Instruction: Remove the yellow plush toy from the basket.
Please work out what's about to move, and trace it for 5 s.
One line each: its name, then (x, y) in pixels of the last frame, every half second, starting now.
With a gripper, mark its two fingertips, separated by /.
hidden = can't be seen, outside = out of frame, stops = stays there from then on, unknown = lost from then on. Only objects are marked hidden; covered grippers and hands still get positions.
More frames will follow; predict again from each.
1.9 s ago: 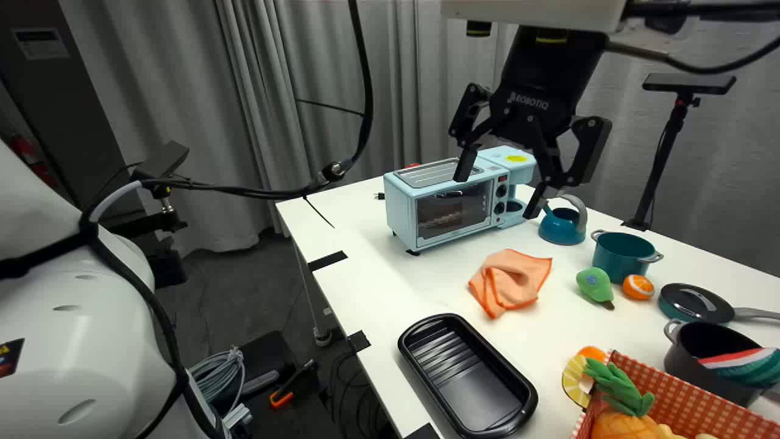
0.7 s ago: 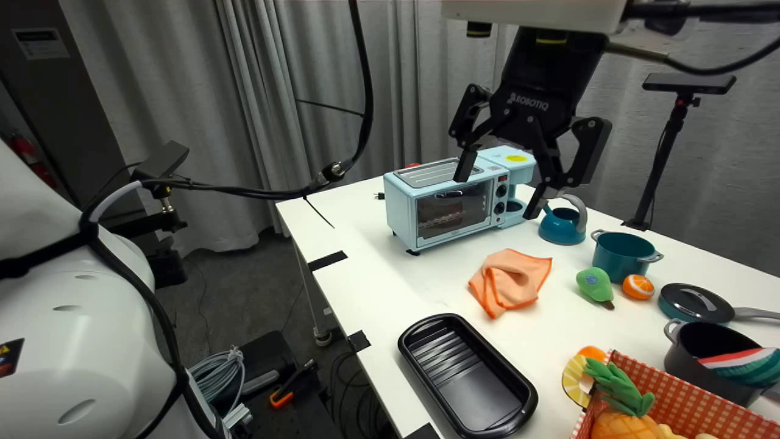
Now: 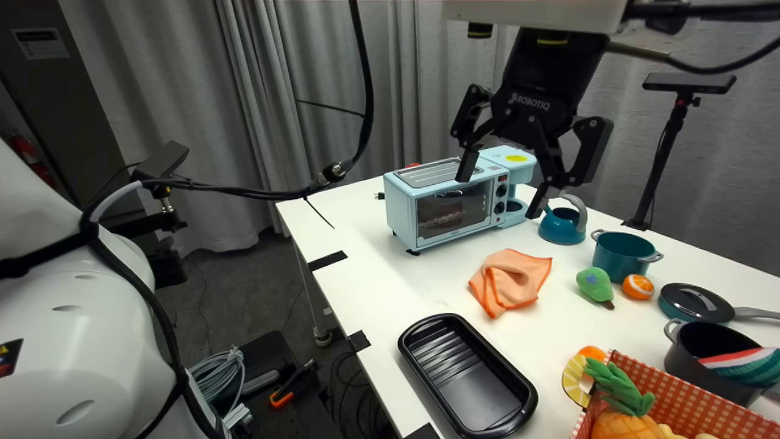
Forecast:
gripper: (532, 218)/(467, 185) (601, 183)/(526, 162) (714, 156)/(620, 138) outside/(744, 185) outside/(773, 202) outside/(764, 219) outside/(752, 299) outside/(701, 353) outside/(663, 389) outside/(646, 412) outside

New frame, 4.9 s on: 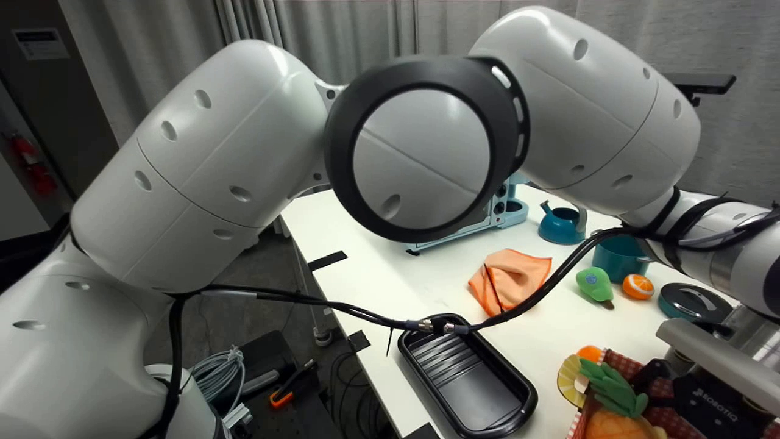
yellow plush banana toy: (682, 438) (686, 437) (690, 437) (696, 432) (685, 402) (652, 365) (613, 345) (585, 334) (569, 346) (555, 366) (547, 370)
gripper: outside/(633, 433) outside outside outside (680, 420)/(680, 420) (645, 374)/(645, 374) (612, 352)/(612, 352) (579, 346)/(579, 346) (589, 344)/(557, 336) (595, 333)/(539, 321) (590, 324)/(535, 313)

